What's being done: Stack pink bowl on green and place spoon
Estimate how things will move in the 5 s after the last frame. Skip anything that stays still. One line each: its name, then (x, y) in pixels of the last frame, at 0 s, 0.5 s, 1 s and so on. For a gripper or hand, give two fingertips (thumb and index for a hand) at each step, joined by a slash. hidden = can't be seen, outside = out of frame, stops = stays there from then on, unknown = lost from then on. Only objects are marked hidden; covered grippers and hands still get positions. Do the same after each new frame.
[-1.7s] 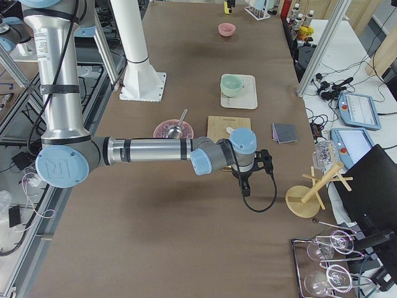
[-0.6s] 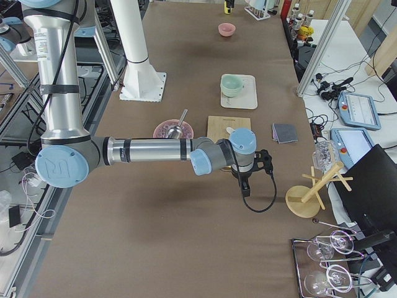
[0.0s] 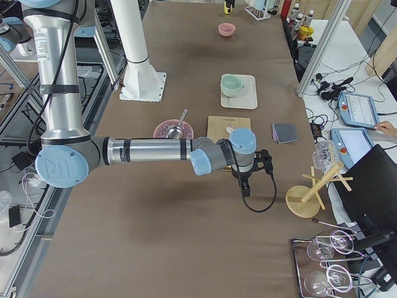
small pink bowl: (227, 30) (227, 30) (227, 30) (227, 30) (227, 30) (227, 30) (226, 31) (232, 39) (239, 49) (240, 59) (236, 70)
human hand: (375, 127)/(376, 124) (368, 128)/(364, 125) (366, 128)/(362, 124) (368, 130)/(364, 125) (370, 136)/(364, 130) (370, 137)/(365, 132) (370, 137)/(366, 133) (368, 137)/(365, 132) (366, 137)/(362, 131) stops
robot's left gripper: (230, 12)/(226, 16) (230, 12)/(226, 16) (230, 12)/(226, 17) (229, 12)/(226, 17) (229, 16)/(225, 20) (227, 23)/(223, 27) (225, 27)/(222, 30) (228, 32)/(228, 33) (238, 41)/(238, 41) (238, 58)/(238, 58) (233, 69)/(233, 69)
robot's right gripper: (239, 174)/(244, 193) (239, 174)/(244, 193) (239, 174)/(244, 193) (239, 174)/(244, 193) (239, 173)/(244, 193) (239, 174)/(244, 193) (238, 174)/(243, 194) (238, 173)/(243, 193) (239, 161)/(243, 179) (237, 138)/(238, 154) (232, 129)/(232, 143)

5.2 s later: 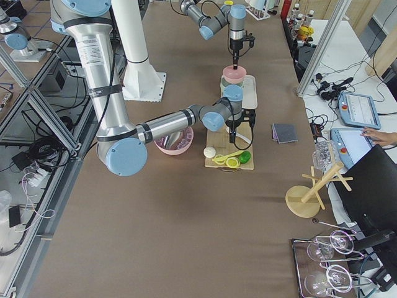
white spoon: (237, 135) (237, 135) (237, 134) (238, 133) (239, 131) (240, 113) (239, 94) (233, 86) stops
robot's left gripper: (233, 71)/(233, 71) (233, 72)/(233, 73) (233, 72)/(233, 73) (234, 70)/(233, 75) (234, 69)/(232, 75) (233, 68)/(231, 73) (231, 59)/(228, 64) (232, 57)/(229, 62) (236, 45)/(232, 50) (232, 26)/(229, 31) (229, 22)/(226, 26)
robot's right gripper: (233, 129)/(233, 143) (237, 128)/(235, 142) (243, 125)/(239, 138) (243, 130)/(239, 141) (241, 135)/(241, 137) (245, 117)/(244, 118) (240, 87)/(240, 88) (239, 82)/(235, 87) (247, 116)/(243, 131) (251, 166)/(253, 186) (246, 180)/(249, 201)

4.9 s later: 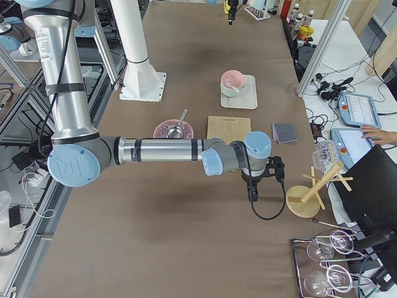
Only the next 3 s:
human hand: (362, 137)/(359, 129) (365, 135)/(360, 129) (368, 134)/(360, 129) (366, 134)/(360, 129) (366, 134)/(362, 129) (371, 134)/(368, 130) (377, 135)/(373, 131)

